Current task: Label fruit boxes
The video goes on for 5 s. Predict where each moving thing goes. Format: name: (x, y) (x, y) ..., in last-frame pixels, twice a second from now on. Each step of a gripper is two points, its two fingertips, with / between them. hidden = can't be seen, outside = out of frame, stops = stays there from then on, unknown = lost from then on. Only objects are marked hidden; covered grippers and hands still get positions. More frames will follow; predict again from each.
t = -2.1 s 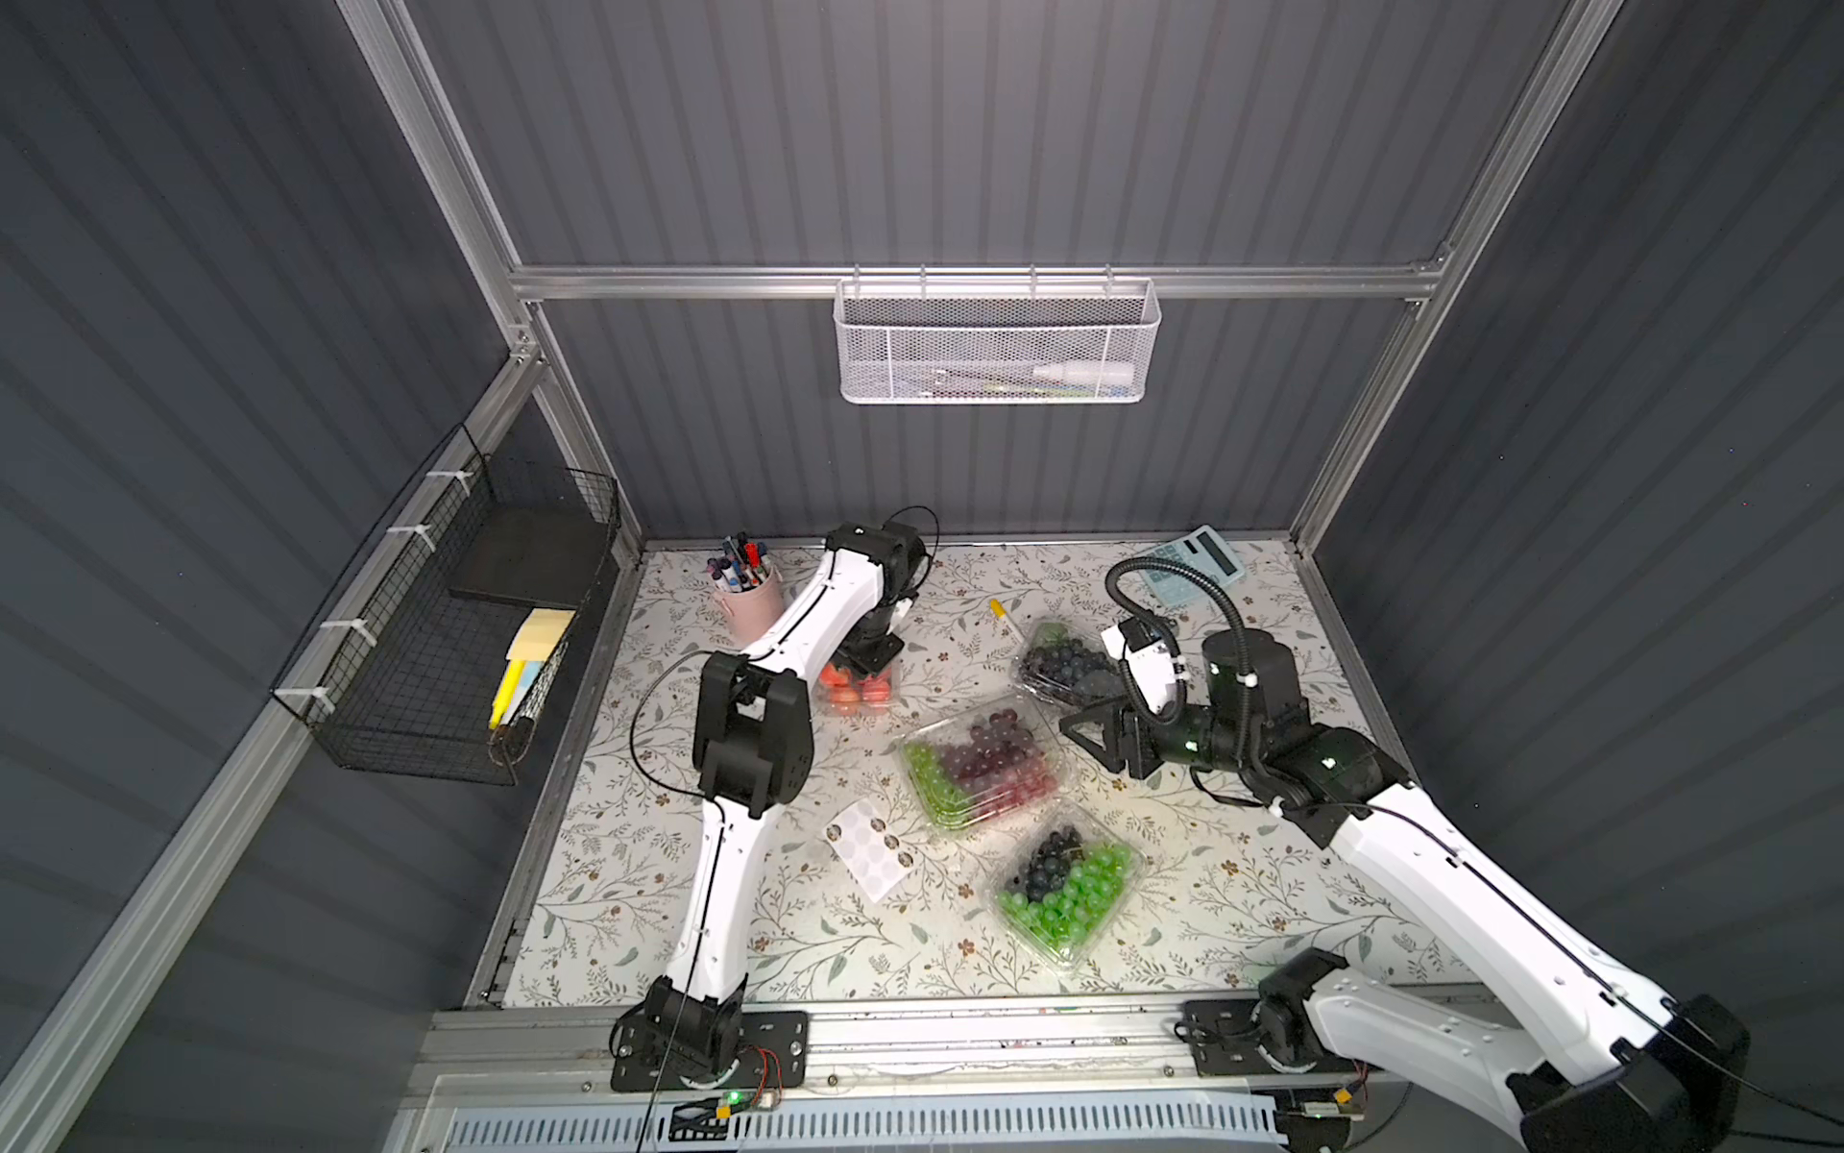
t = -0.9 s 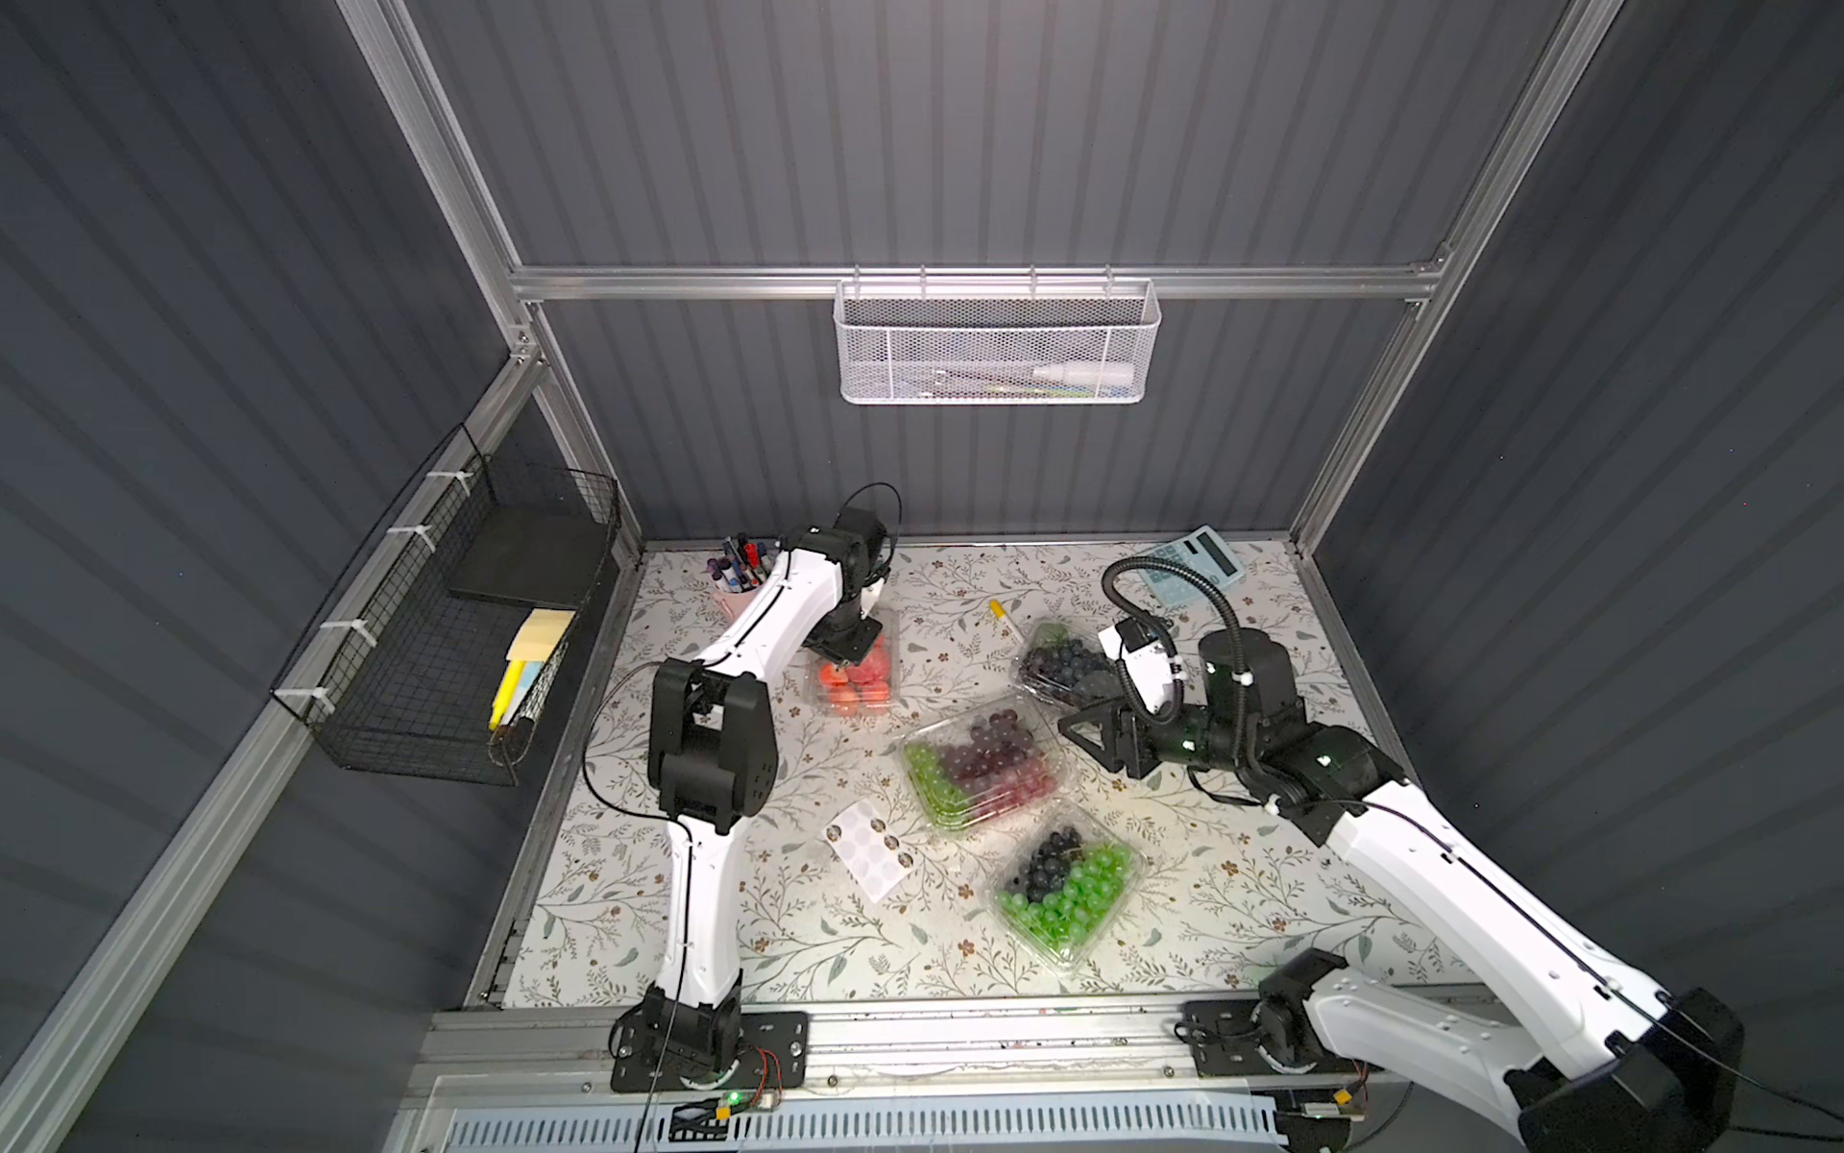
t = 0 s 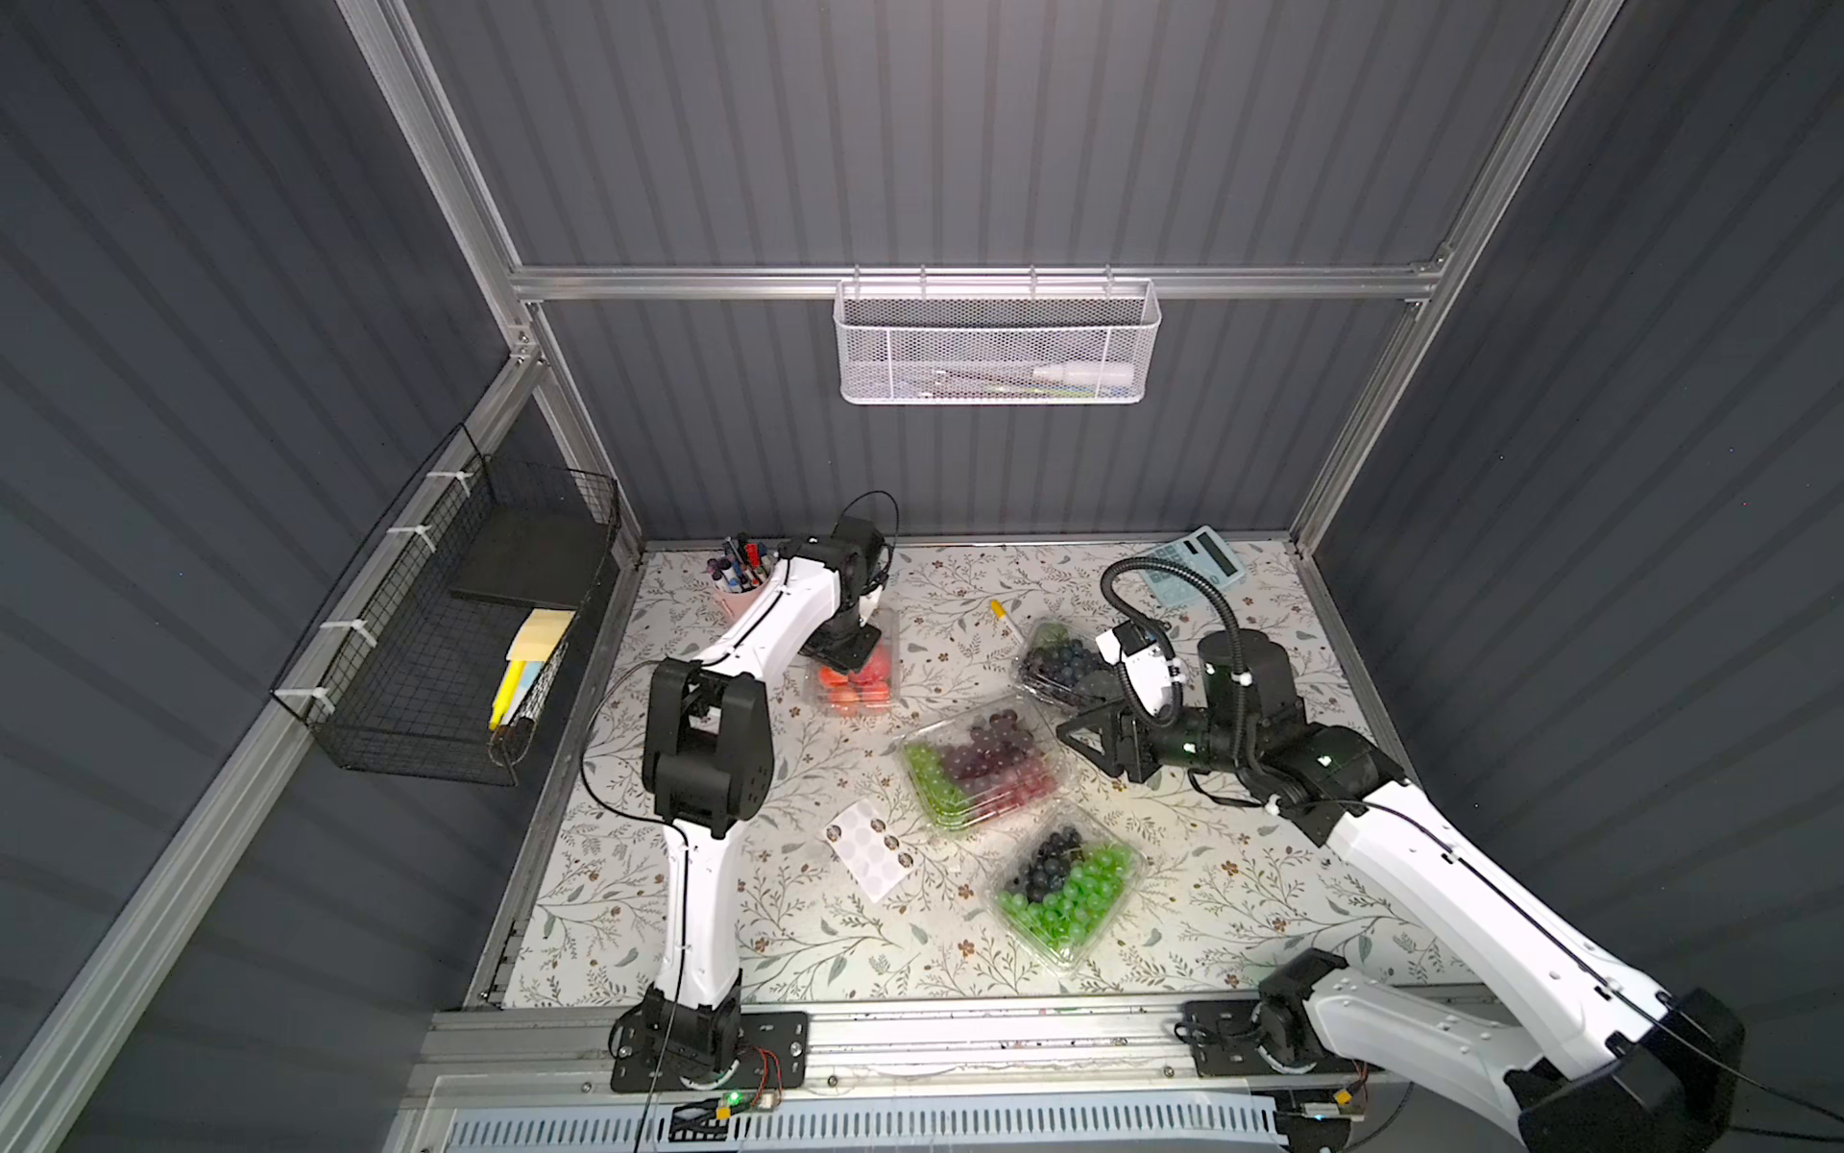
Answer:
white sticker sheet: (870, 847) (870, 847) (870, 847) (870, 847) (870, 847) (871, 845) (878, 820) (902, 754) (908, 724) stops
robot's left gripper: (830, 660)/(844, 668) (777, 686)/(808, 692) (753, 729)/(785, 727) (745, 743)/(777, 739) (744, 743)/(776, 738) (747, 742)/(778, 738) (780, 729)/(808, 723) (827, 697)/(848, 701) (889, 702)/(904, 717) (900, 695)/(910, 706) (909, 701)/(916, 709)
robot's right gripper: (1059, 730)/(1078, 718) (970, 779)/(994, 761) (867, 873)/(903, 846) (885, 877)/(922, 846) (884, 877)/(910, 855) (894, 870)/(902, 864) (901, 847)/(906, 843) (934, 782)/(940, 779) (926, 758)/(931, 755) stops

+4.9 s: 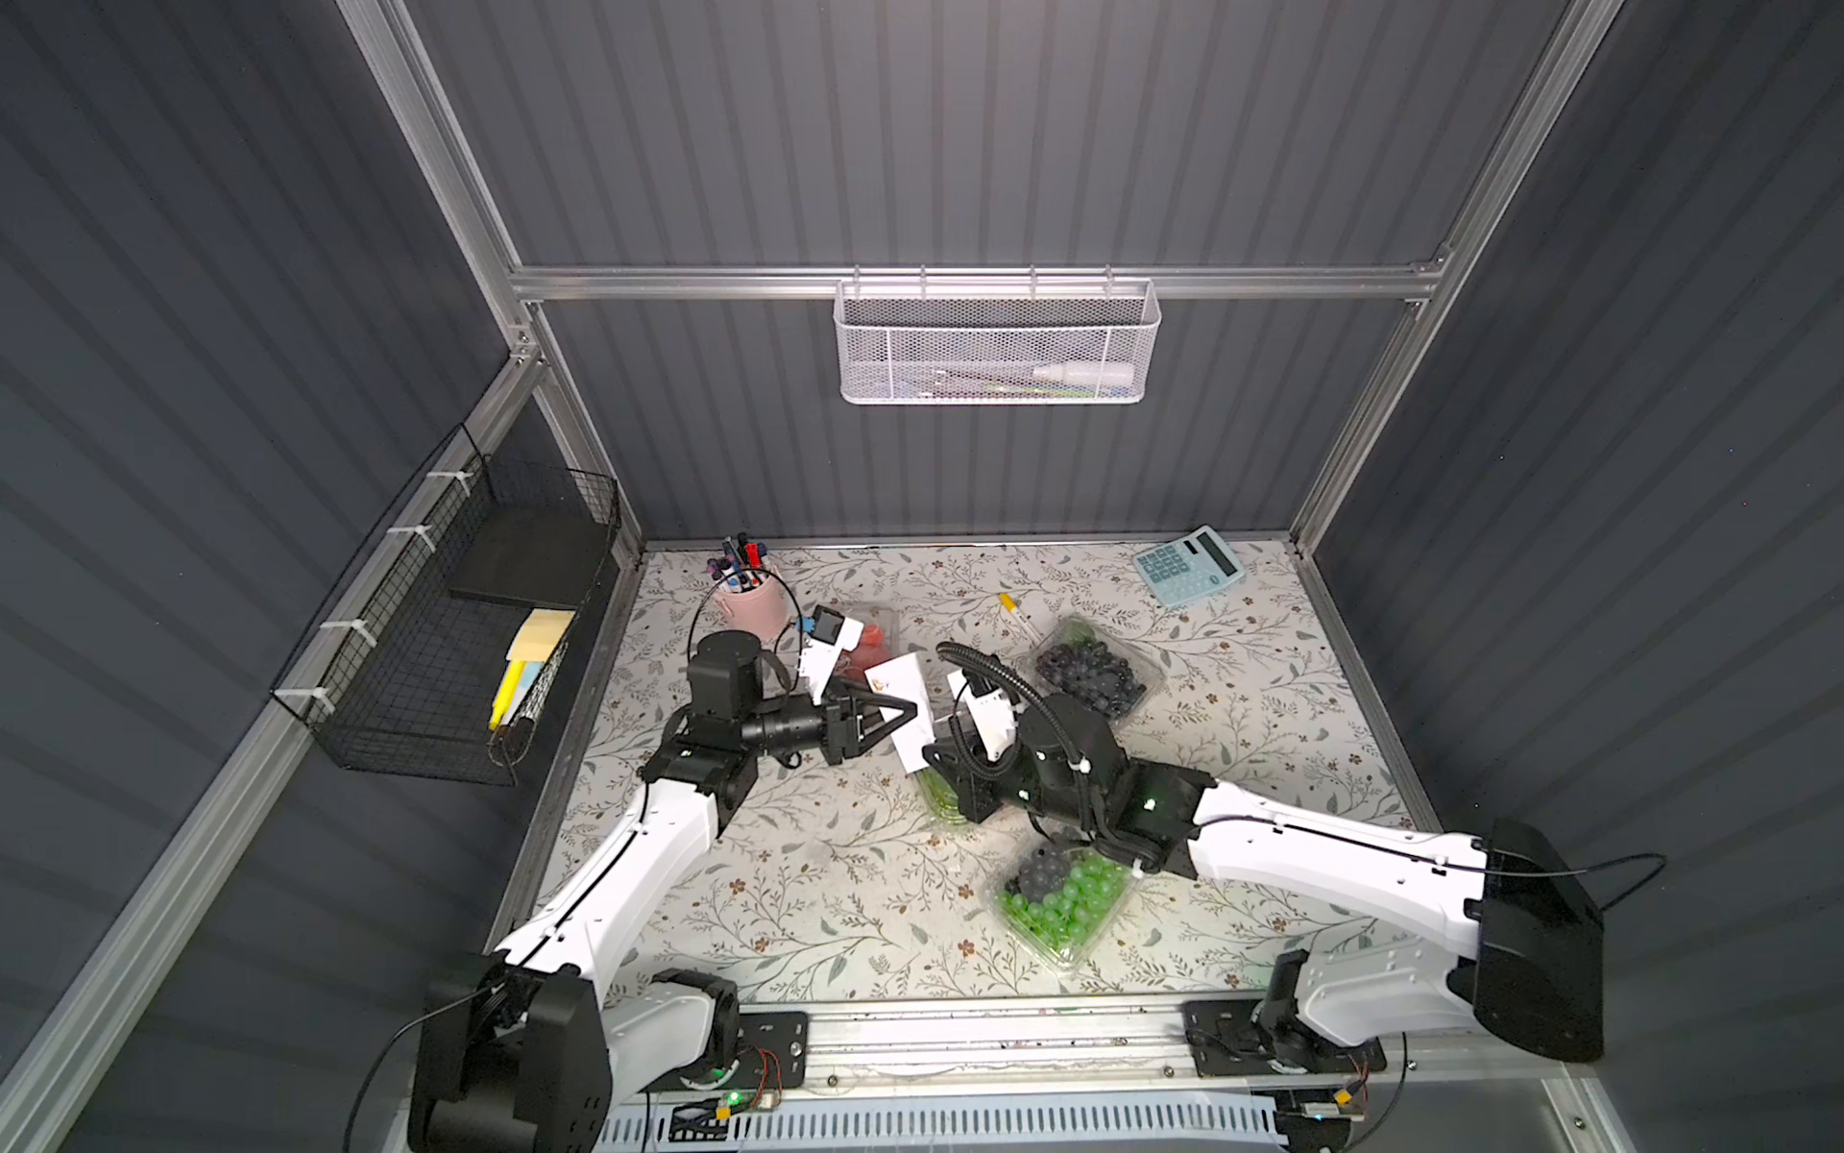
white sticker sheet: (905, 712) (902, 718) (905, 721) (903, 722) (908, 728) (912, 734) (915, 741) (920, 742) (927, 755) (934, 765) (940, 767)
robot's left gripper: (907, 700)/(915, 709) (910, 695)/(917, 703) (915, 699)/(916, 699) (915, 708)/(916, 708) (921, 719)/(921, 719) (926, 730)/(926, 730) (930, 735)/(930, 735) (929, 730)/(929, 730) (936, 751)/(936, 751) (940, 760)/(940, 760) (948, 766)/(948, 766)
robot's right gripper: (925, 751)/(929, 748) (926, 753)/(930, 750) (926, 753)/(930, 750) (964, 743)/(979, 729) (938, 758)/(948, 736) (927, 754)/(936, 731) (937, 736)/(942, 725) (958, 731)/(962, 723) (961, 755)/(969, 727) (961, 760)/(961, 753) (959, 764)/(959, 764)

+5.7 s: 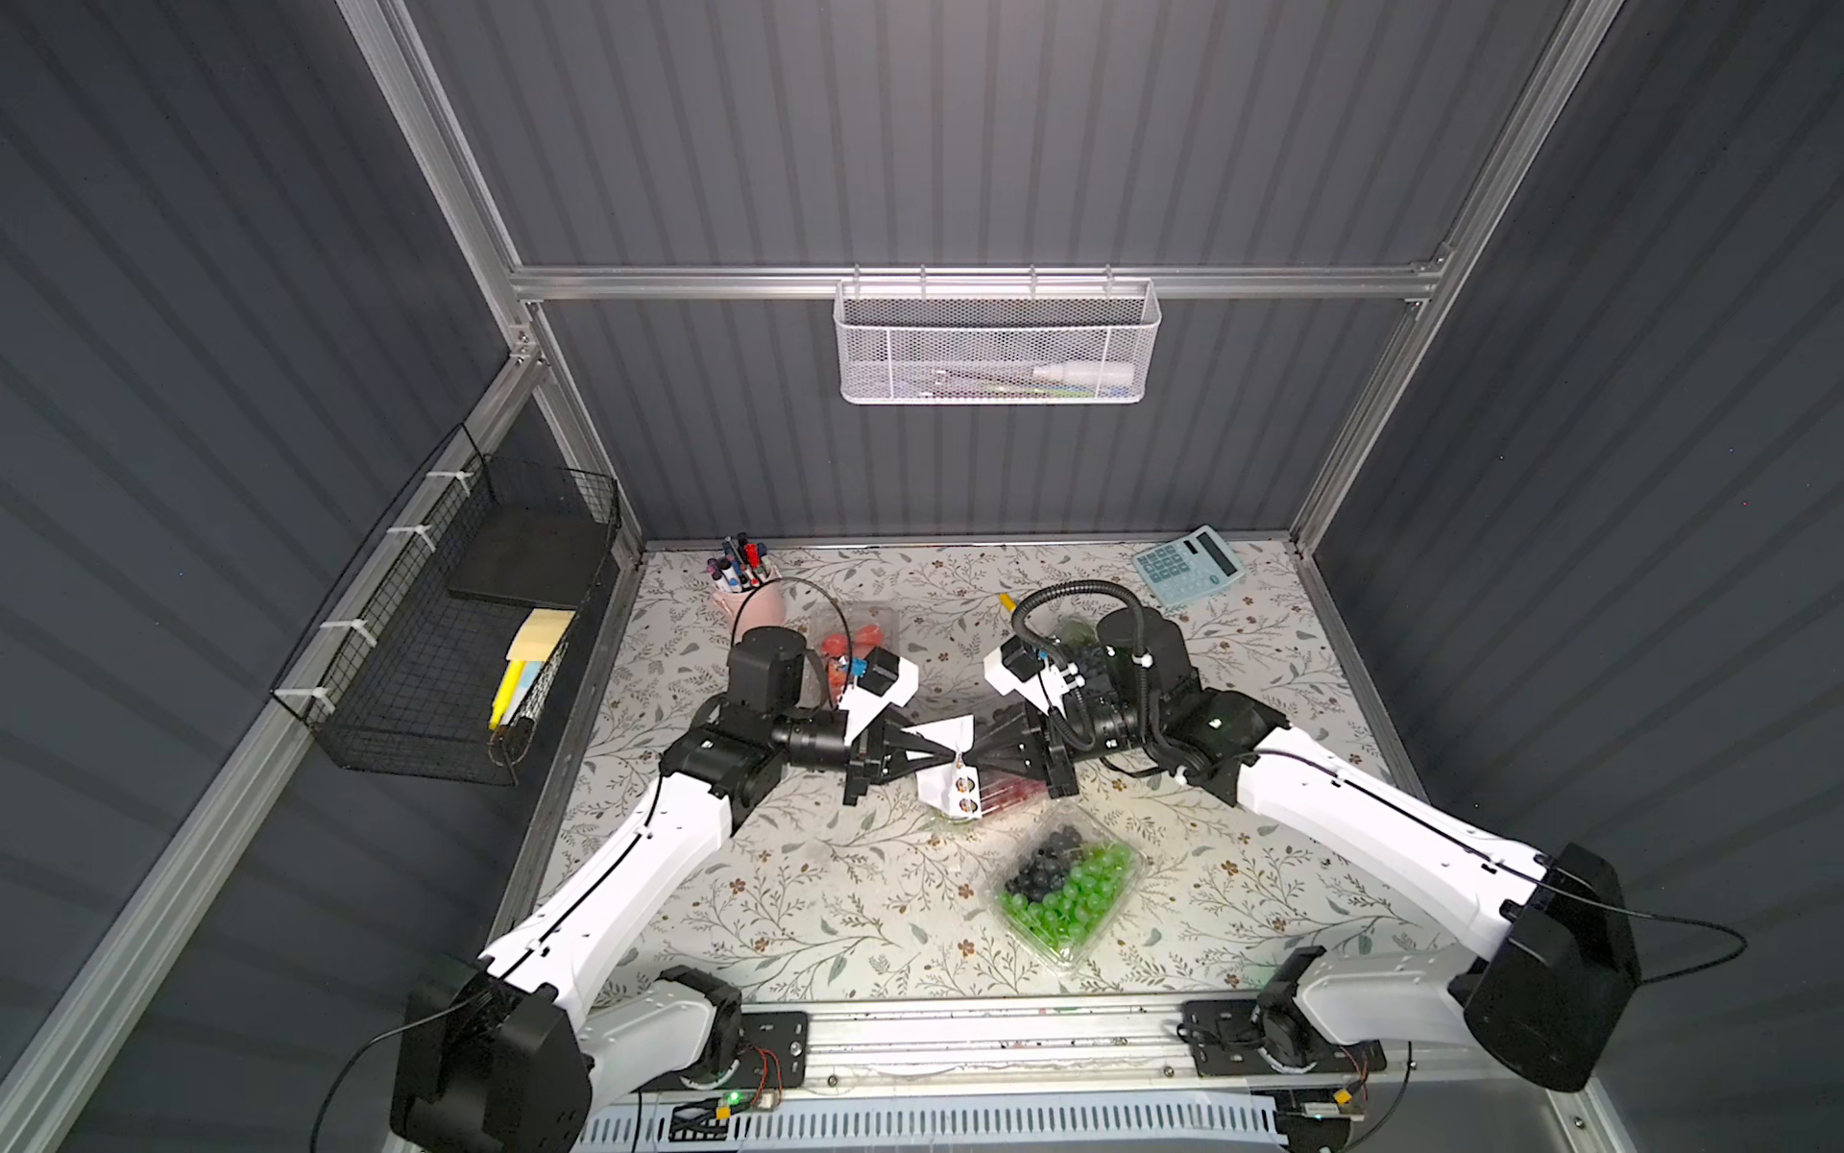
white sticker sheet: (948, 770) (948, 771) (948, 773) (949, 773) (952, 774) (954, 775) (944, 748) (938, 728) stops
robot's left gripper: (952, 752)/(952, 752) (953, 753)/(952, 773) (953, 761)/(952, 774) (954, 757)/(953, 774) (955, 767)/(955, 768) (959, 770)/(959, 770) (953, 732)/(953, 732) (943, 715)/(943, 715) stops
robot's right gripper: (964, 760)/(964, 760) (967, 759)/(967, 759) (969, 759)/(969, 759) (973, 764)/(973, 764) (971, 770)/(971, 770) (968, 769)/(968, 769) (994, 743)/(998, 722) (985, 729)/(995, 712) (951, 724)/(964, 711) (944, 718)/(954, 709) (961, 697)/(963, 695)

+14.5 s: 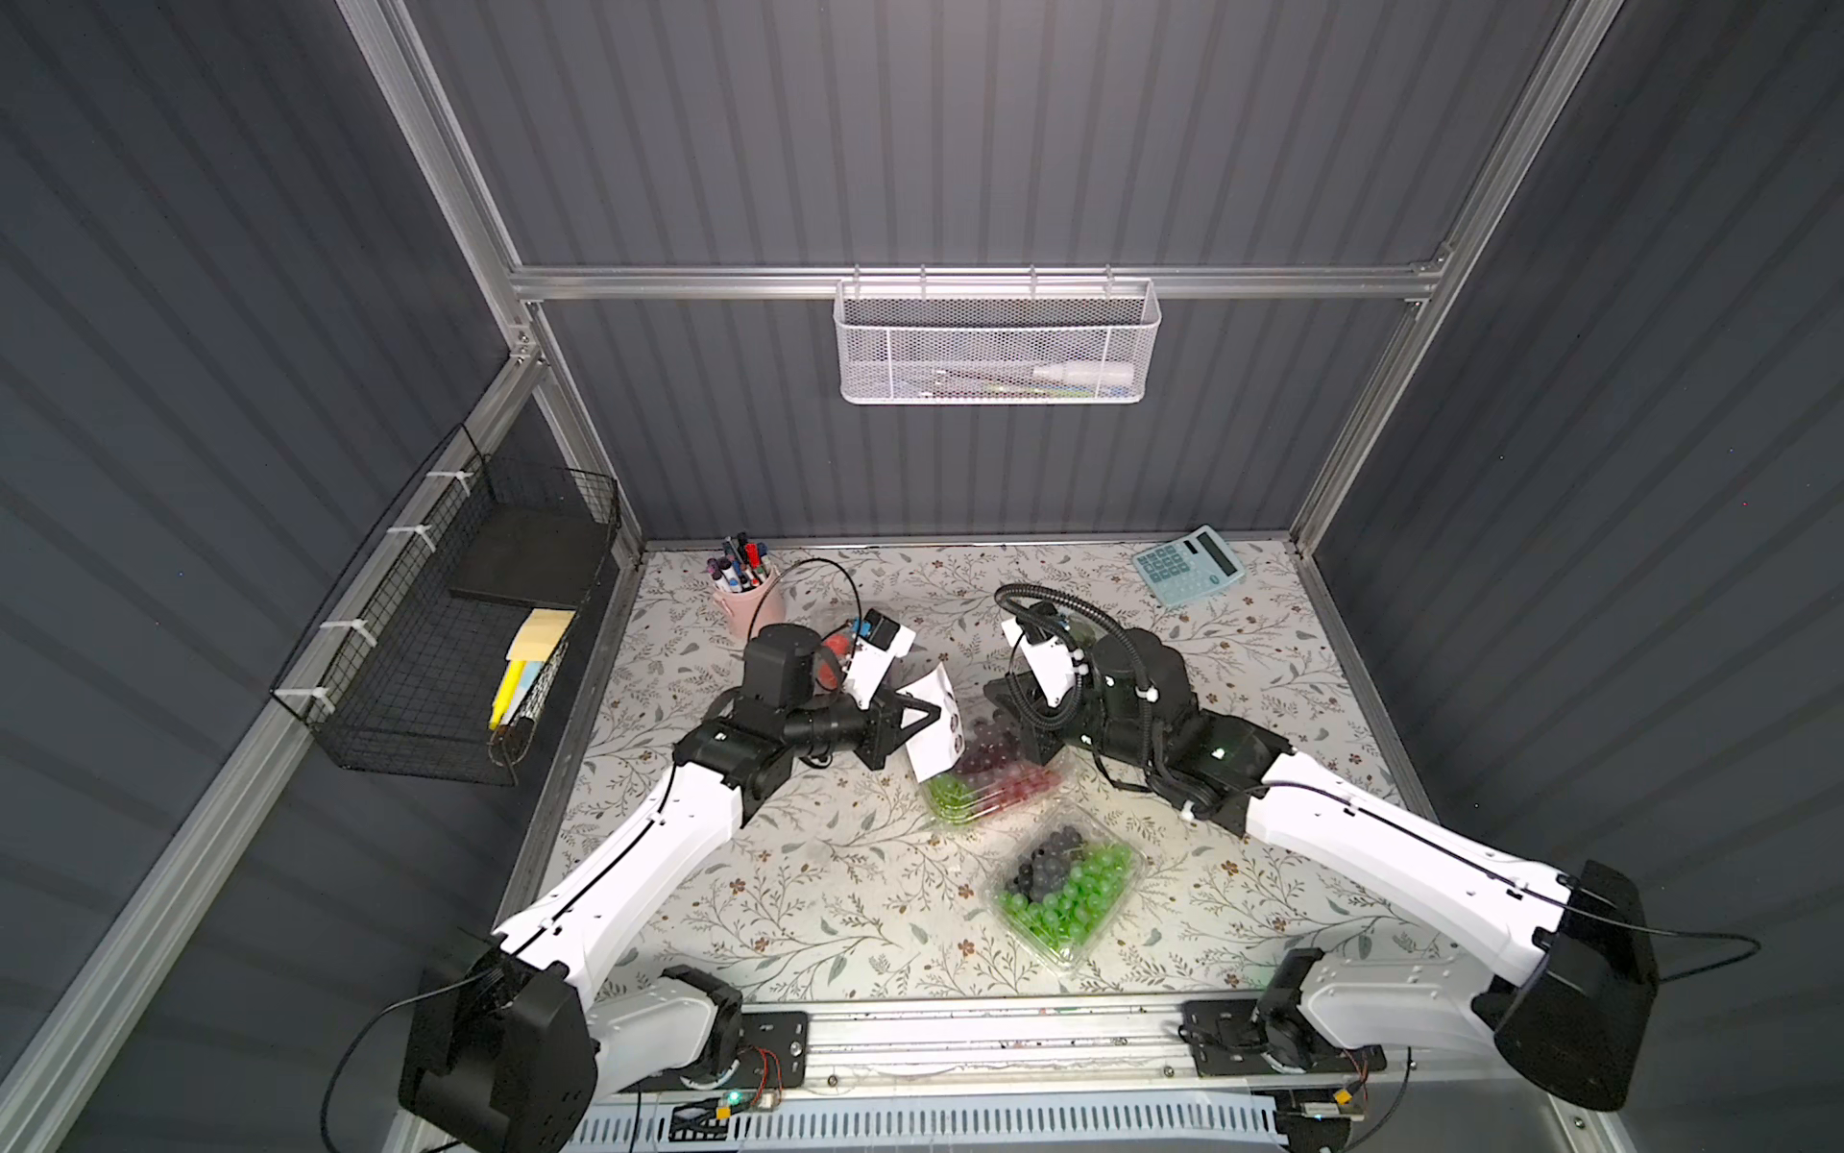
white sticker sheet: (933, 724) (931, 724) (931, 724) (931, 724) (931, 726) (931, 729) (931, 732) (935, 751) stops
robot's left gripper: (939, 712)/(939, 712) (939, 712)/(939, 712) (939, 711)/(939, 711) (939, 711)/(939, 711) (939, 713)/(939, 713) (938, 715)/(938, 715) (938, 721)/(938, 721) (942, 740)/(942, 740) (942, 755)/(942, 755) stops
robot's right gripper: (986, 690)/(986, 689) (953, 713)/(964, 701) (951, 710)/(960, 701) (957, 703)/(958, 703) (969, 688)/(969, 688) (983, 678)/(983, 677) (958, 712)/(973, 703) (982, 725)/(991, 727) (1009, 799)/(1006, 776) (1010, 823)/(1002, 800) (1004, 817)/(996, 793)

